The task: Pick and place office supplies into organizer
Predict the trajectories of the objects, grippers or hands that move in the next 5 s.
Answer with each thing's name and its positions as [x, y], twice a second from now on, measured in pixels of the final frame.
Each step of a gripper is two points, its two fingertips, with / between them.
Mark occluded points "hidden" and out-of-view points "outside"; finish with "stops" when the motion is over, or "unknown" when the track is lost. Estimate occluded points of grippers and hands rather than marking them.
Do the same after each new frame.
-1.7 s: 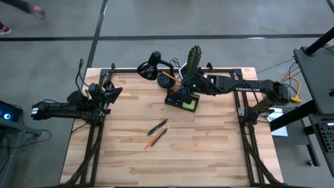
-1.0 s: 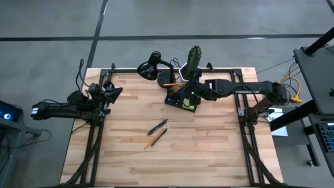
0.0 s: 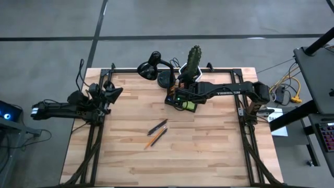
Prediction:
robot's right gripper: [190, 80]/[190, 79] [190, 77]/[190, 77] [188, 77]/[188, 77] [184, 80]/[184, 80] [183, 80]/[183, 80] [183, 80]/[182, 80] [184, 78]/[181, 77] [174, 79]/[173, 77] [152, 94]/[152, 91] [154, 123]/[153, 118] [157, 132]/[155, 128]

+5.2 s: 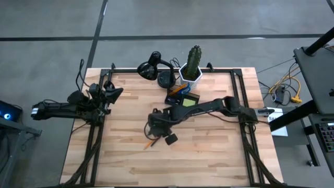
black pen: [159, 137] [159, 137] [159, 137] [159, 137] [159, 138] [160, 138] [161, 139] [160, 140] [149, 120] [143, 100] [142, 82]
robot's left gripper: [122, 89]/[122, 89] [123, 90]/[123, 90] [123, 90]/[123, 90] [124, 90]/[124, 90] [123, 90]/[123, 90] [123, 90]/[123, 90] [123, 90]/[123, 90] [123, 90]/[123, 90] [122, 90]/[122, 90] [117, 88]/[117, 88] [115, 87]/[115, 87]
robot's right gripper: [160, 134]/[158, 131] [162, 138]/[160, 136] [159, 138]/[157, 136] [160, 138]/[158, 136] [162, 137]/[160, 136] [162, 137]/[161, 136] [165, 137]/[165, 137] [164, 138]/[164, 138] [154, 121]/[154, 121] [149, 102]/[149, 102] [144, 82]/[145, 81]

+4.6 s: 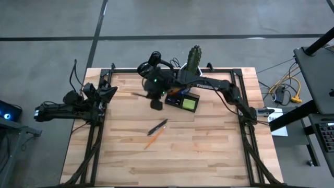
black pen: [142, 96] [142, 78] [142, 60] [142, 62] [141, 78] [143, 84] [156, 79] [167, 79] [172, 81] [176, 81] [178, 80]
robot's right gripper: [147, 98]/[147, 98] [145, 79]/[145, 79] [145, 64]/[145, 64] [151, 64]/[151, 64] [151, 72]/[151, 72] [144, 86]/[144, 86] [157, 80]/[157, 79] [168, 80]/[168, 80] [170, 81]/[170, 81] [173, 80]/[174, 80] [177, 81]/[177, 81]

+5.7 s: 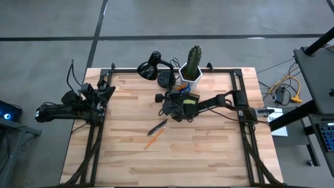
robot's right gripper: [169, 85]/[169, 85] [170, 84]/[170, 84] [171, 84]/[171, 84] [173, 84]/[173, 84] [174, 82]/[174, 82] [174, 80]/[174, 80] [174, 81]/[174, 81] [172, 81]/[175, 81] [170, 81]/[172, 81] [165, 76]/[168, 76] [153, 88]/[155, 84]

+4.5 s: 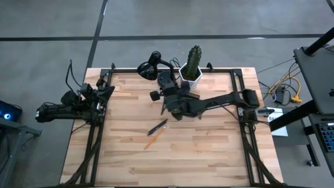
robot's right gripper: [165, 76]/[168, 76] [153, 88]/[155, 84] [155, 112]/[154, 108] [154, 128]/[152, 124] [155, 131]/[152, 128] [154, 135]/[152, 132] [156, 135]/[154, 133] [160, 134]/[157, 132] [161, 132]/[159, 130] [161, 132]/[159, 130] [164, 132]/[163, 131]

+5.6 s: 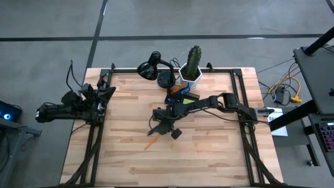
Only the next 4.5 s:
orange pencil: [156, 138] [156, 137] [157, 135] hidden hidden hidden hidden [183, 84] [182, 85] [180, 87]
robot's right gripper: [164, 131]/[164, 131] [164, 130]/[164, 130] [164, 128]/[164, 128] [166, 117]/[165, 117] [172, 99]/[172, 99] [179, 84]/[179, 84] [184, 73]/[184, 73] [201, 79]/[201, 79] [204, 83]/[204, 83] [198, 78]/[198, 78]

